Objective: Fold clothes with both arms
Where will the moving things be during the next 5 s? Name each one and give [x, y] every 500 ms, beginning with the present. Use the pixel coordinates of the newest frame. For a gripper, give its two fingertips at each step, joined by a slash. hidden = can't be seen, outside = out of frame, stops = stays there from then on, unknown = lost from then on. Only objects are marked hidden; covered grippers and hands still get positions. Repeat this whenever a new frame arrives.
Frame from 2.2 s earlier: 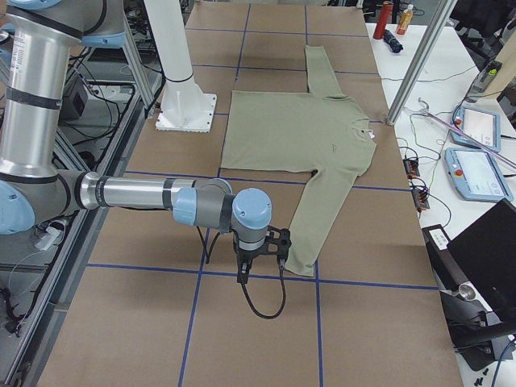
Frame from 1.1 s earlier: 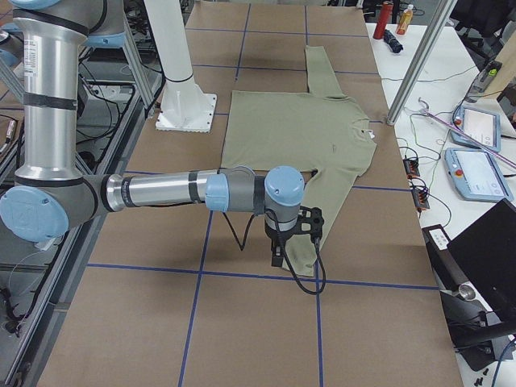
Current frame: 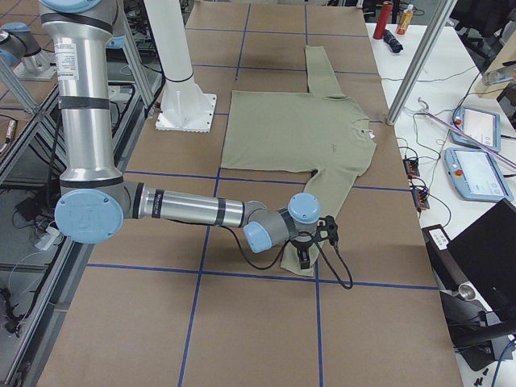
olive green long-sleeve shirt: [306, 143] [306, 143] [306, 143] [306, 143] [306, 143] [306, 143] [306, 143] [306, 140] [305, 136] [303, 132] [300, 127]
robot's right gripper: [299, 239]/[303, 264] [298, 249]/[301, 273] [300, 252]/[303, 276] [299, 253]/[302, 277] [299, 255]/[301, 278] [299, 262]/[300, 272] [301, 263]/[301, 264] [310, 232]/[310, 233] [324, 178]/[324, 179] [331, 120]/[331, 121] [327, 89]/[327, 90]

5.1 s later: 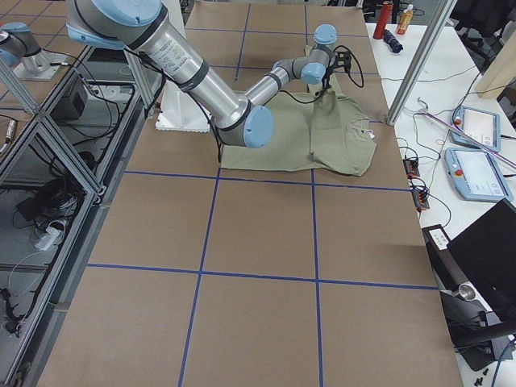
robot's left gripper: outside/[306, 2] outside/[306, 2] outside/[306, 2] outside/[307, 4] [310, 17]/[310, 25] [313, 33]/[313, 40] [317, 39]/[318, 47] [316, 41]/[317, 50] stops
robot's right gripper: [325, 87]/[325, 88] [318, 81]/[318, 82] [315, 75]/[316, 81] [315, 70]/[316, 85] [319, 83]/[318, 97] [324, 120]/[326, 136] [320, 143]/[322, 162] [316, 151]/[318, 170] stops

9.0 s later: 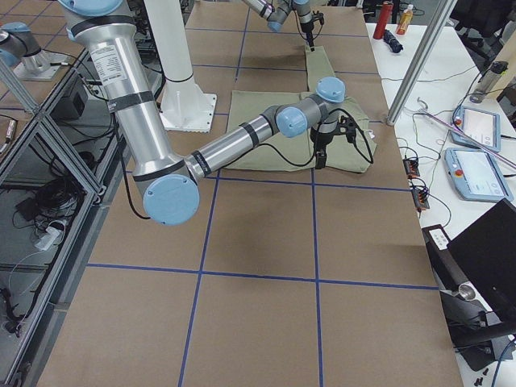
robot's left gripper: [311, 44]/[312, 51] [311, 45]/[312, 51] [312, 47]/[313, 50] [313, 49]/[313, 49] [318, 45]/[318, 45] [332, 41]/[332, 41] [339, 46]/[340, 46] [326, 74]/[326, 74] [316, 99]/[317, 100] [306, 119]/[306, 119] [301, 128]/[301, 128]
robot's right gripper: [316, 149]/[318, 168] [316, 149]/[318, 168] [316, 149]/[318, 169] [316, 149]/[318, 169] [313, 153]/[314, 173] [303, 165]/[302, 186] [296, 178]/[296, 200] stops

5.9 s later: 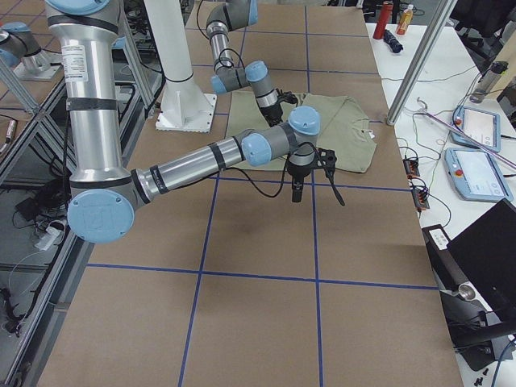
robot's left gripper: [283, 142]/[288, 145] [289, 126]/[296, 132] [290, 99]/[293, 106] [284, 75]/[282, 83] [281, 71]/[278, 79] [279, 68]/[277, 75] [279, 65]/[276, 72] [278, 63]/[275, 70] [278, 63]/[274, 69] [277, 63]/[274, 69] [276, 67]/[273, 73]
robot's right gripper: [297, 179]/[296, 201] [295, 174]/[292, 196] [281, 171]/[278, 192] [265, 163]/[262, 182] [247, 147]/[244, 164] [237, 151]/[234, 167] [235, 155]/[232, 171] [232, 156]/[228, 170] [230, 161]/[228, 170] [227, 166]/[227, 167] [228, 163]/[228, 163]

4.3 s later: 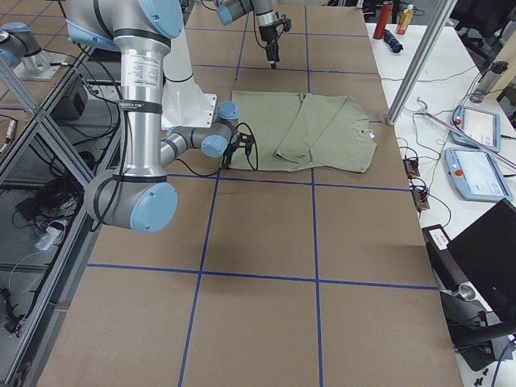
robot's left gripper: [278, 63]/[274, 69] [277, 63]/[274, 70] [264, 75]/[263, 83] [252, 81]/[251, 90] [244, 85]/[244, 94] [242, 86]/[241, 95] [241, 87]/[241, 96] [240, 88]/[239, 96] [238, 89]/[237, 97] [236, 91]/[236, 97] [235, 93]/[235, 94]
robot's right gripper: [229, 163]/[227, 169] [227, 166]/[227, 167] [228, 154]/[228, 154] [231, 144]/[231, 145] [233, 142]/[233, 142] stops

